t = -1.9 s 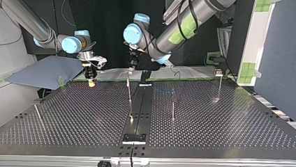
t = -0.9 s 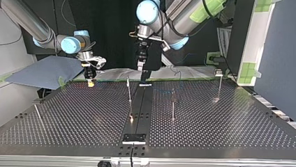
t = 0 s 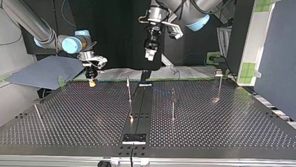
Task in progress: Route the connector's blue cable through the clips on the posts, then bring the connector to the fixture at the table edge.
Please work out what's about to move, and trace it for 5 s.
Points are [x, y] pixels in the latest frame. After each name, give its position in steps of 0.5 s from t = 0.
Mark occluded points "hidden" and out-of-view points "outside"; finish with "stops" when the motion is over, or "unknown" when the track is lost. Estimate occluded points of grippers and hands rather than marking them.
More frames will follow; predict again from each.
small cable connector: [93, 85] [90, 86] [87, 87] [80, 89] [66, 93] [52, 94] [39, 93] [37, 95] [38, 99] stops
thin blue cable: [160, 90] [159, 90] [157, 89] [154, 89] [149, 88] [144, 86] [139, 84] stops
robot's left gripper: [149, 58] [156, 48] [163, 39] [169, 30] [168, 32] [168, 32] stops
robot's right gripper: [93, 83] [94, 83] [93, 84] [82, 87] [70, 92] [49, 92] [39, 89] [37, 95] [40, 95] stops

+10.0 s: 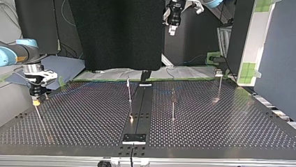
small cable connector: [37, 103] [37, 103] [36, 103] [35, 103] [33, 103] [62, 85] [111, 55] [120, 50] stops
thin blue cable: [137, 83] [137, 83] [137, 83] [137, 83] [136, 83] [146, 83] [161, 84] stops
robot's right gripper: [40, 101] [40, 100] [38, 100] [37, 100] [35, 100] [33, 99] [30, 98] [32, 95] [43, 91] [61, 86] [77, 80]

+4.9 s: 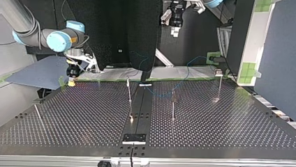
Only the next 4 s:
robot's left gripper: [174, 34] [177, 37] [178, 38] [184, 38] stops
robot's right gripper: [73, 81] [90, 76] [105, 74] [119, 70] stops

